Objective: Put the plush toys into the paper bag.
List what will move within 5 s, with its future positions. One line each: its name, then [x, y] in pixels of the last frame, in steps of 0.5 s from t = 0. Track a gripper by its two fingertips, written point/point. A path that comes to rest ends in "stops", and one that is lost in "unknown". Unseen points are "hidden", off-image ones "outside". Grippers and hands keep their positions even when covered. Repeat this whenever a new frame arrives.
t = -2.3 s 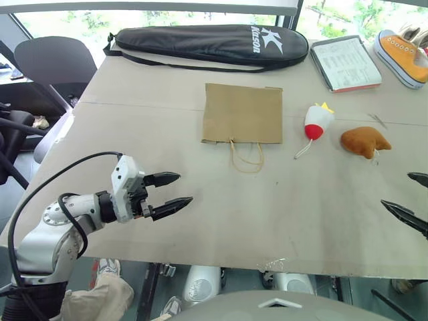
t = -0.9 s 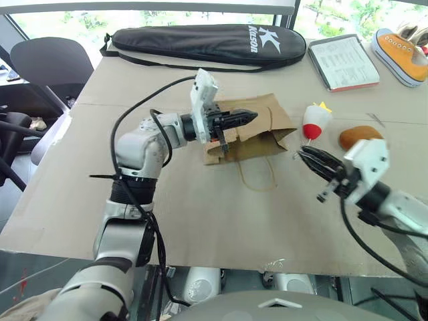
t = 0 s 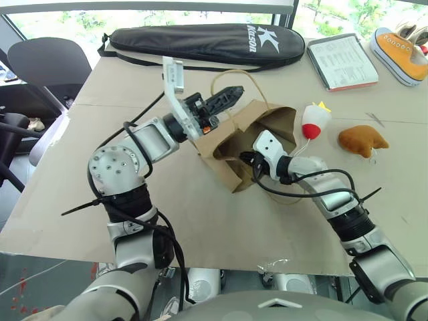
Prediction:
brown paper bag: [245, 143] [231, 136] [226, 131] [225, 130] [226, 132] [221, 130] [211, 133] [207, 150] [206, 148] [207, 147] [209, 146]
white and red plush toy: [316, 121] [316, 121] [316, 121] [317, 119] [297, 75] [257, 78] [234, 128] [236, 137] [274, 134] [307, 134] [312, 136]
left gripper: [241, 86]/[243, 90] [238, 76]/[240, 79] [228, 71]/[230, 74] [225, 71]/[228, 74] [228, 75]/[231, 78] [225, 71]/[228, 74] [226, 78]/[228, 81] [237, 101]/[239, 105] [238, 100]/[240, 103] [238, 98]/[240, 101] [235, 93]/[237, 96]
right gripper: [241, 154]/[239, 157] [242, 135]/[239, 138] [311, 104]/[295, 110] [322, 104]/[310, 113] [300, 64]/[292, 71] [259, 69]/[252, 73] [232, 124]/[227, 128] [231, 134]/[226, 141] [264, 130]/[249, 142] [294, 126]/[271, 143] [316, 124]/[297, 135]

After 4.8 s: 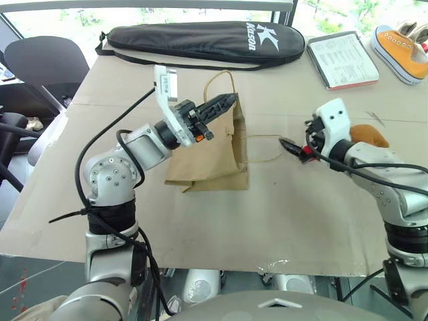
brown paper bag: [209, 146] [210, 145] [211, 145] [212, 146] [213, 147] [207, 147] [217, 175] [215, 136] [216, 130] [218, 131] [220, 132]
white and red plush toy: [313, 139] [310, 134] [300, 131] [285, 129] [271, 126] [234, 139] hidden [249, 136] [262, 133] [271, 139] [279, 145]
left gripper: [235, 93]/[237, 96] [235, 91]/[238, 93] [236, 91]/[238, 94] [236, 96]/[238, 99] [237, 100]/[239, 103] [249, 110]/[251, 112] [243, 116]/[245, 119] [253, 58]/[255, 62] [244, 66]/[246, 69] [231, 79]/[233, 81] [219, 91]/[221, 93]
right gripper: [306, 123]/[279, 140] [314, 127]/[302, 136] [305, 128]/[297, 135] [292, 125]/[283, 131] [278, 122]/[269, 128] [230, 137]/[227, 144] [241, 152]/[242, 169] [257, 125]/[246, 147] [265, 127]/[255, 144] [275, 132]/[267, 145] [286, 138]/[278, 146]

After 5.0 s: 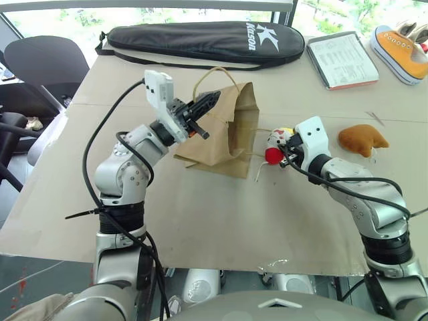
brown paper bag: [220, 132] [206, 133] [199, 128] [190, 144] [220, 137] [247, 134] [253, 138] [248, 133] [243, 131] [241, 128] [244, 127]
white and red plush toy: [279, 145] [258, 104] [243, 114] hidden hidden hidden hidden hidden hidden [243, 125] [242, 125]
brown plush toy: [362, 140] [362, 140] [362, 140] [360, 139] [362, 139] [363, 140] [363, 141] [353, 124] [317, 109] [261, 129] [258, 132]
left gripper: [219, 91]/[221, 93] [208, 86]/[211, 89] [210, 75]/[213, 78] [223, 82]/[226, 84] [246, 75]/[248, 78] [267, 73]/[270, 76] [279, 81]/[281, 84] [256, 79]/[259, 83] [238, 83]/[241, 86] [224, 86]/[227, 89] [220, 90]/[222, 93]
right gripper: [286, 138]/[278, 146] [267, 100]/[260, 105] [244, 114]/[237, 119] [202, 132]/[196, 136] [274, 120]/[252, 131] [344, 111]/[311, 127] [382, 116]/[361, 127] [353, 106]/[343, 116] [321, 92]/[310, 103] [269, 103]/[257, 123] [300, 78]/[285, 96]

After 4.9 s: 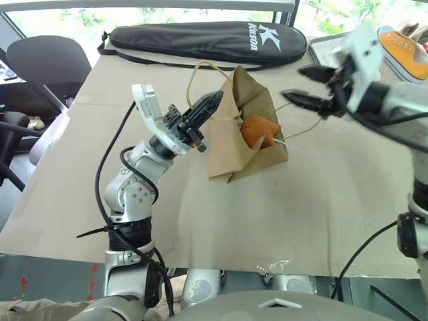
brown paper bag: [244, 127] [243, 127] [241, 125] [204, 113] [216, 120] [207, 130] [205, 128] [226, 122] [248, 115] [266, 110] [262, 109]
white and red plush toy: [243, 125] [240, 124] [237, 123] [204, 110] [222, 117] [213, 127] [211, 125] [232, 122] [255, 119] [273, 116] [267, 114]
brown plush toy: [259, 132] [257, 131] [255, 130] [209, 126] [235, 126] [227, 138] [225, 136] [241, 131] [257, 126] [270, 122] [265, 119]
left gripper: [221, 90]/[223, 93] [215, 89]/[218, 92] [213, 73]/[216, 76] [212, 25]/[215, 29] [218, 45]/[221, 49] [213, 49]/[216, 54] [207, 47]/[209, 51] [214, 54]/[217, 58] [224, 64]/[227, 67] [231, 72]/[233, 74] [227, 71]/[231, 75]
right gripper: [298, 70]/[280, 93] [308, 107]/[304, 110] [314, 90]/[310, 94] [330, 35]/[326, 40] [274, 150]/[271, 152] [270, 122]/[267, 124] [264, 132]/[261, 134] [285, 114]/[274, 121] [308, 101]/[289, 114] [344, 100]/[320, 120] [306, 137]/[304, 141]

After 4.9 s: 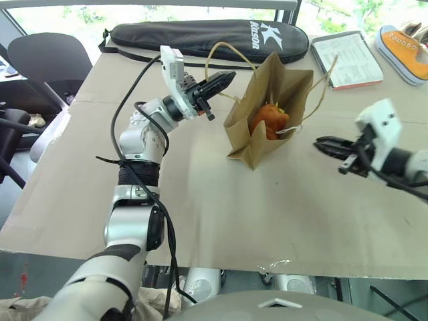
brown paper bag: [266, 110] [244, 104] [235, 99] [232, 99] [229, 99] [230, 100] [227, 98] [221, 97] [216, 96] [210, 95] [211, 88]
white and red plush toy: [273, 116] [245, 107] [231, 104] [228, 104] [226, 104] [227, 104] [222, 103] [217, 101] [211, 100] hidden hidden
brown plush toy: [270, 121] [247, 112] [241, 106] [239, 106] [237, 106] [237, 106] [231, 105] [224, 104] [216, 102] [210, 95] [209, 89]
left gripper: [233, 71]/[236, 74] [203, 72]/[209, 82] [191, 95]/[197, 112] [181, 99]/[189, 118] [171, 84]/[187, 105] [170, 87]/[189, 115] [182, 99]/[201, 126] [196, 112]/[216, 136] [211, 126]/[231, 146] [201, 121]/[226, 132] [202, 115]/[223, 122]
right gripper: [316, 139]/[314, 144] [267, 126]/[264, 131] [251, 130]/[249, 135] [246, 130]/[244, 135] [265, 130]/[262, 135] [281, 125]/[278, 130] [271, 123]/[268, 128] [256, 122]/[253, 127] [240, 122]/[237, 126] [224, 122]/[221, 126] [222, 119]/[220, 123]

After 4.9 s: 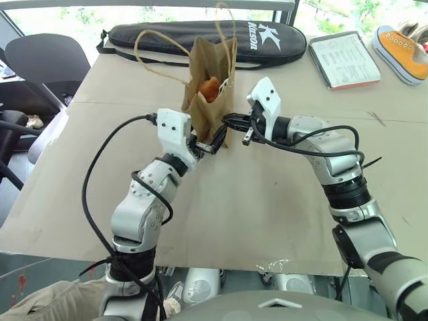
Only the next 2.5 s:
brown paper bag: [211, 90] [211, 80] [245, 120] [267, 139] [270, 145] [269, 146]
brown plush toy: [210, 90] [206, 83] [243, 117] [260, 136] [259, 143] [256, 145]
left gripper: [203, 116]/[227, 124] [200, 110]/[207, 112] [213, 136]/[217, 140] [224, 144]/[228, 148] [219, 132]/[223, 152] [201, 141]/[207, 164]
right gripper: [224, 116]/[221, 120] [216, 128]/[214, 132] [254, 117]/[251, 123] [328, 140]/[313, 172] [376, 157]/[351, 203] [395, 160]/[367, 199]

